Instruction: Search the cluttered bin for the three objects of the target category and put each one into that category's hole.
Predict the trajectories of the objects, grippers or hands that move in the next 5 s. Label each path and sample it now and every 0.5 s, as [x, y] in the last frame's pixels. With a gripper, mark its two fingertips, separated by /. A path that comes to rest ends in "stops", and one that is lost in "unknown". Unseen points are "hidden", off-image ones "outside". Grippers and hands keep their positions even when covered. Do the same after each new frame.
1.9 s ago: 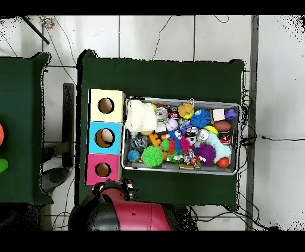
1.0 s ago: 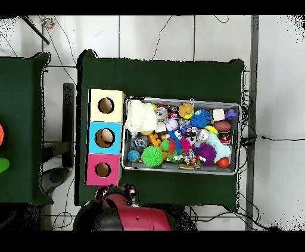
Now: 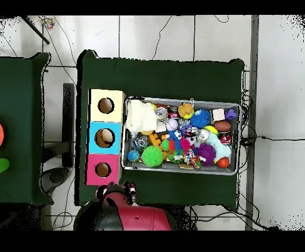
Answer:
gripper: [119, 182]/[130, 182] [120, 181]/[131, 180] [124, 177]/[135, 176] [124, 168]/[135, 168] [121, 165]/[131, 164] [120, 163]/[131, 162] [122, 161]/[133, 160] [122, 161]/[132, 160] [123, 162]/[133, 161] [129, 157]/[139, 157] [130, 149]/[140, 148]

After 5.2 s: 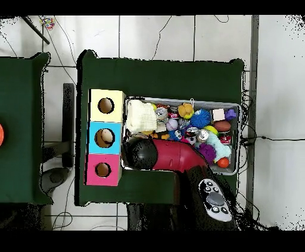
gripper: [134, 140]/[144, 139] [149, 122]/[159, 122] [152, 115]/[162, 115] [145, 118]/[155, 117] [146, 121]/[155, 120] [154, 125]/[164, 125] [142, 137]/[151, 135] [136, 147]/[145, 145] [138, 153]/[146, 151] [141, 153]/[150, 151] [139, 154]/[148, 152]

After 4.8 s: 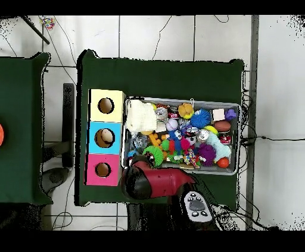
gripper: [139, 154]/[148, 152] [139, 153]/[148, 151] [144, 150]/[153, 149] [145, 144]/[153, 142] [142, 136]/[150, 135] [146, 132]/[146, 132] [147, 132]/[147, 132] [153, 132]/[153, 132] [153, 132]/[155, 132] [147, 133]/[156, 132] [145, 135]/[154, 134]

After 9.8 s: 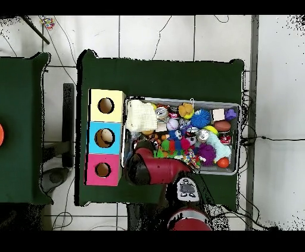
crushed clear plastic bottle: [141, 144] [141, 145] [141, 146] [141, 146] [142, 148] [147, 151] [152, 153] [148, 150] [143, 143] [145, 135] [149, 128]
green spiky ball: [154, 157] [154, 158] [154, 158] [154, 158] [155, 159] [159, 162] [160, 162] [160, 161] [160, 160] hidden hidden
gripper: [146, 136]/[154, 135] [142, 143]/[150, 142] [141, 147]/[143, 146] [142, 147]/[142, 147] [143, 150]/[143, 150] [148, 153]/[149, 153] [155, 154]/[155, 154] [152, 155]/[152, 155] [145, 145]/[146, 145] [143, 133]/[143, 133] [153, 128]/[153, 128]

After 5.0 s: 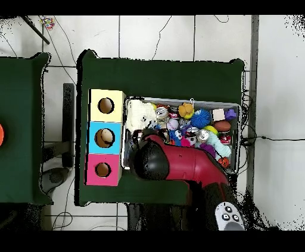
crushed clear plastic bottle: [149, 128] [148, 128] [138, 140] [130, 147] [108, 157] [96, 163] [98, 164] [99, 166] [97, 161] [98, 150] [103, 140]
gripper: [153, 128]/[153, 128] [156, 127]/[156, 127] [138, 145]/[138, 145] [131, 150]/[131, 150] [108, 159]/[108, 159] [93, 166]/[93, 166] [97, 166]/[98, 165] [95, 170]/[95, 170] [94, 159]/[94, 159] [97, 147]/[97, 147] [104, 137]/[104, 137]

